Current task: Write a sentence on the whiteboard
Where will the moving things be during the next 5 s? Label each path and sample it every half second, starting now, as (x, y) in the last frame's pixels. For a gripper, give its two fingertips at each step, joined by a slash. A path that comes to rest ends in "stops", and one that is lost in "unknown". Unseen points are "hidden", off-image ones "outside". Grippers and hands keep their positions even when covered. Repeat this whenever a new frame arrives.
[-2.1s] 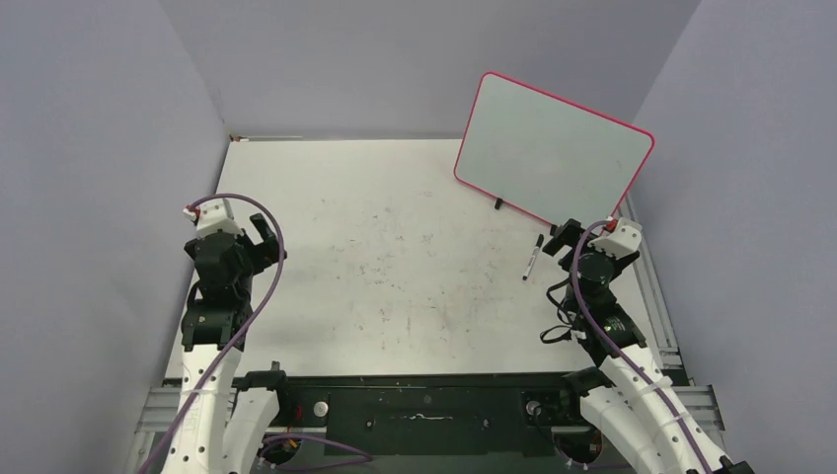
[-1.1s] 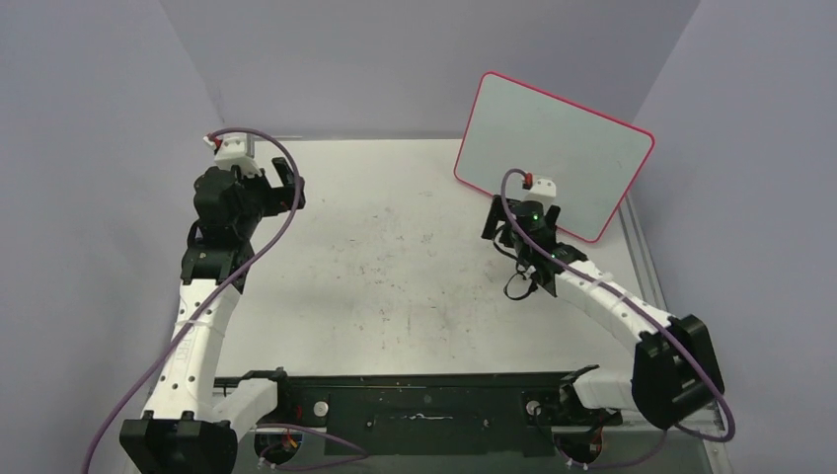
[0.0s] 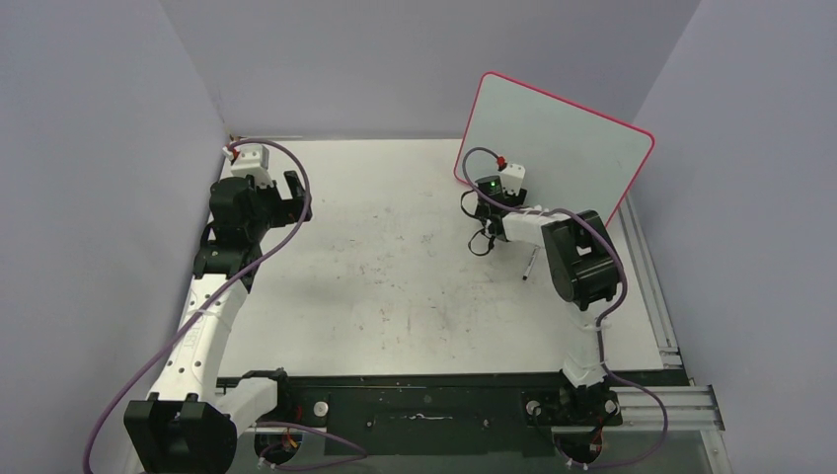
red-framed whiteboard: (549, 156) (549, 156) (549, 156) (534, 158) (484, 176) (441, 202) (434, 206) stops
robot's right gripper: (490, 207)/(508, 212) (493, 202)/(505, 206) (496, 203)/(502, 205) (487, 210)/(493, 211) (451, 237)/(457, 236) (421, 273)/(427, 271) (409, 287)/(441, 273) (446, 272)/(481, 263) (520, 256)/(542, 260) (525, 265)/(541, 269) (528, 268)/(538, 270)

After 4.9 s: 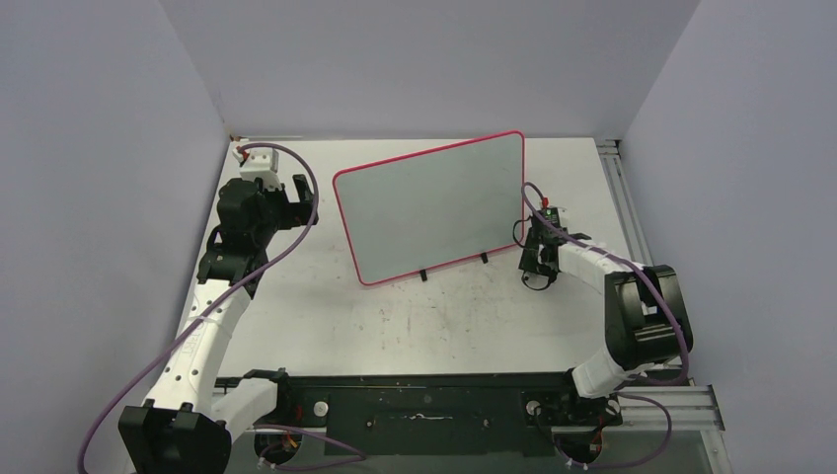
white marker pen: (532, 257) (542, 253) (533, 260) (461, 311) (442, 344) (438, 353) (436, 340) (437, 315) stops
black marker cap: hidden hidden hidden (442, 291) (420, 329) hidden hidden hidden hidden hidden hidden
robot's left gripper: (273, 198)/(315, 197) (273, 198)/(316, 197) (300, 200)/(343, 214) (393, 266)/(410, 313) (412, 317)/(416, 359) (415, 340)/(415, 354) (410, 341)/(410, 346) (408, 324)/(408, 330) stops
robot's right gripper: (527, 268)/(538, 271) (534, 269)/(539, 270) (535, 260)/(540, 261) (464, 329)/(467, 327) (450, 354)/(453, 352) (445, 360)/(448, 358) (436, 349)/(453, 335) (433, 328)/(455, 315) (419, 324)/(431, 316) (417, 329)/(423, 325) (421, 328)/(424, 326)

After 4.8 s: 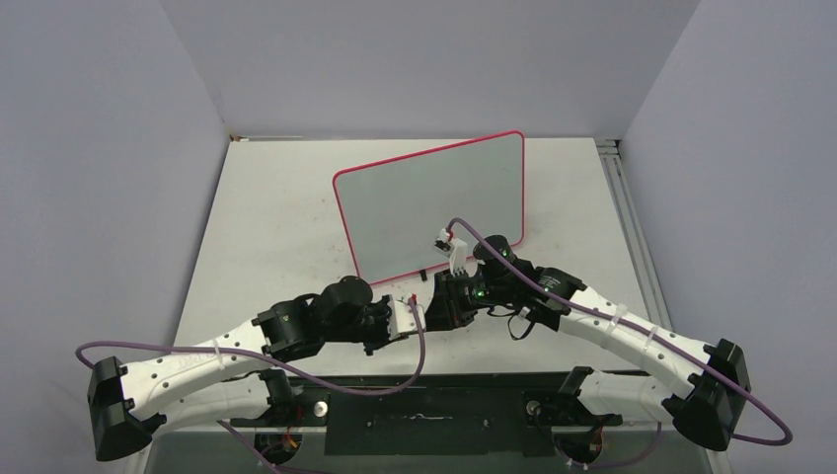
white marker pen: (433, 316) (440, 313) (448, 305) (459, 295) (475, 282) (489, 263) (485, 261) (485, 260) (477, 248) (448, 232) (405, 227)
robot's left gripper: (407, 330)/(408, 335) (415, 320)/(416, 326) (426, 306)/(427, 312) (404, 311)/(406, 317) (399, 308)/(402, 313) (393, 322)/(396, 325) (397, 327)/(401, 330) (394, 324)/(408, 333) (378, 266)/(406, 277) (317, 213)/(345, 218) (322, 184)/(341, 190)
robot's right gripper: (419, 328)/(422, 327) (428, 318)/(431, 316) (441, 305)/(444, 302) (459, 299)/(462, 295) (478, 282)/(482, 278) (487, 261)/(492, 259) (483, 262)/(488, 260) (483, 262)/(488, 260) (482, 251)/(487, 250) (444, 236)/(448, 233) (402, 232)/(407, 230)

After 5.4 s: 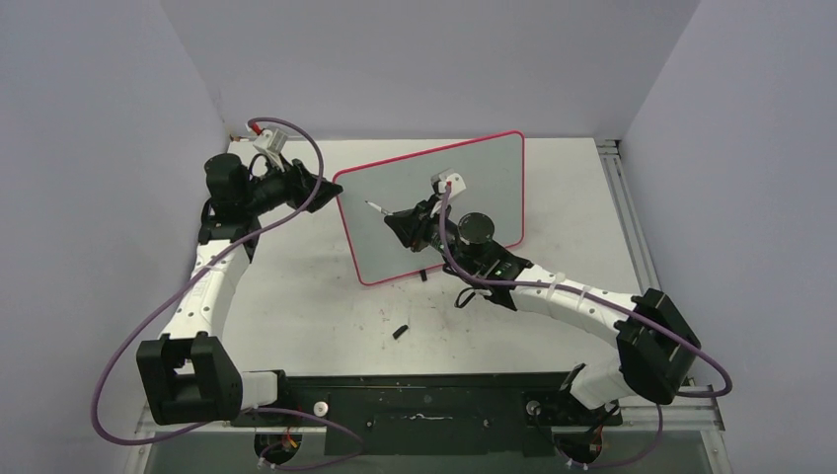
white marker pen: (387, 215) (382, 206) (380, 202) (378, 201) (378, 199) (378, 198) (376, 198) (371, 202) (373, 209) (380, 215) (382, 222)
robot's right gripper: (388, 216)/(392, 214) (381, 207)/(385, 205) (379, 204)/(383, 201) (378, 203)/(383, 200) (377, 202)/(381, 200) (378, 199)/(383, 197) (376, 197)/(380, 195) (368, 205)/(373, 203) (371, 211)/(376, 208) (381, 212)/(386, 209) (381, 223)/(386, 220)

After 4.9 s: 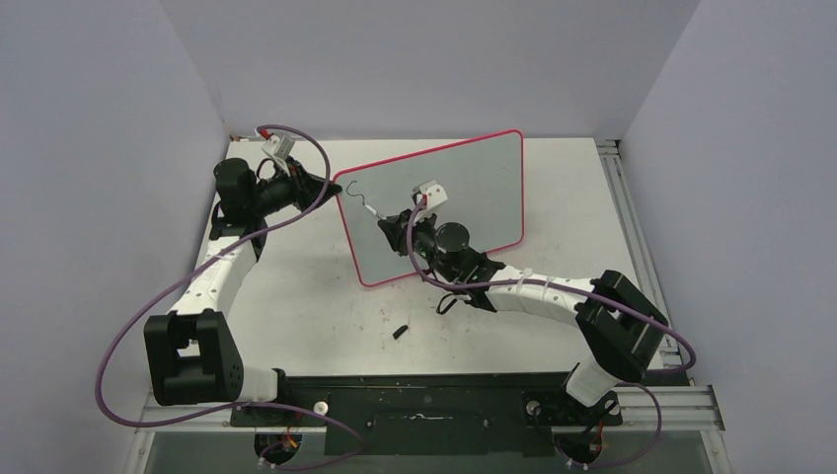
robot's right gripper: (382, 220)/(387, 217) (375, 227)/(380, 225) (368, 231)/(372, 228) (384, 212)/(389, 209) (389, 213)/(394, 211) (386, 214)/(391, 211) (386, 219)/(390, 216) (386, 229)/(391, 226) (386, 220)/(391, 218) (387, 216)/(393, 214) (392, 224)/(397, 222)

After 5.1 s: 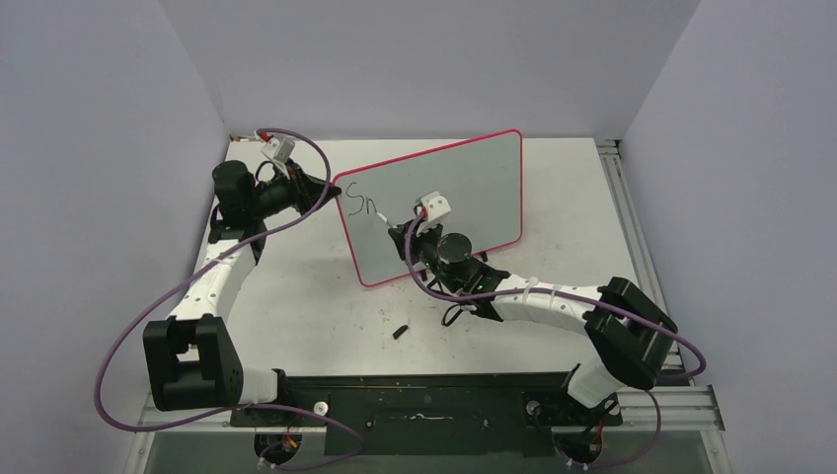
white marker pen: (392, 229) (394, 229) (394, 219) (398, 219) (403, 220) (406, 223) (409, 216) (409, 214) (409, 213) (410, 217) (412, 224)
robot's right gripper: (392, 228)/(397, 225) (393, 229)/(397, 226) (392, 219)/(397, 216) (396, 215)/(401, 213) (402, 221)/(407, 219) (402, 227)/(407, 225) (407, 217)/(413, 215) (406, 217)/(411, 215) (408, 212)/(413, 210) (409, 219)/(415, 217) (410, 226)/(415, 224)

